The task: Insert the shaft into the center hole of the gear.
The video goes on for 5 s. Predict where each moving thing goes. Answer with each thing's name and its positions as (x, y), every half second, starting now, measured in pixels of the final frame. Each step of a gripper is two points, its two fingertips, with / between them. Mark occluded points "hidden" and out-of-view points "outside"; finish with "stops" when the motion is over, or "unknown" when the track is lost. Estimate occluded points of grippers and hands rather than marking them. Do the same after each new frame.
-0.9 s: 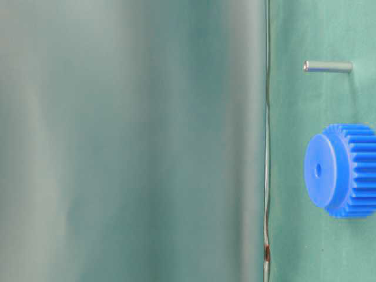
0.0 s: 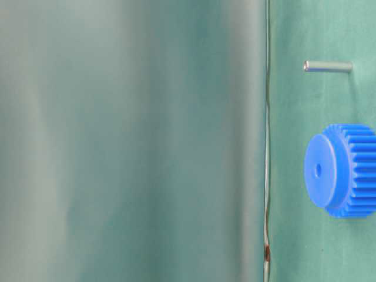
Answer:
silver metal shaft: (328, 67) (328, 67) (328, 67) (328, 67) (323, 66) (278, 74) (266, 119) (266, 174) (281, 178) (297, 183) (275, 171)
black robot gripper: outside outside outside (316, 71)/(303, 71) (305, 70)/(300, 71) (259, 77)/(254, 78) (247, 122)/(243, 122) (247, 177)/(244, 176) (263, 184)/(260, 182) (280, 191)/(275, 189) (257, 178)/(253, 176)

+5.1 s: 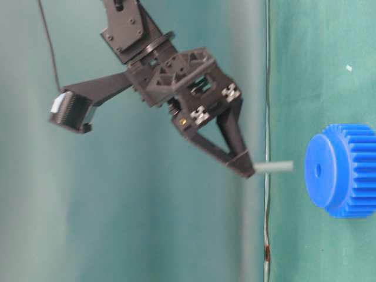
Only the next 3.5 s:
silver metal shaft: (269, 167) (290, 160) (283, 170) (298, 172) (305, 171) (325, 169) (331, 169) hidden
black robot gripper: (251, 175)/(247, 173) (274, 169)/(270, 167) (265, 179)/(261, 176) (281, 179)/(278, 177) (289, 178)/(285, 176) (308, 176)/(305, 174) (314, 176)/(311, 173) (318, 175)/(315, 173)

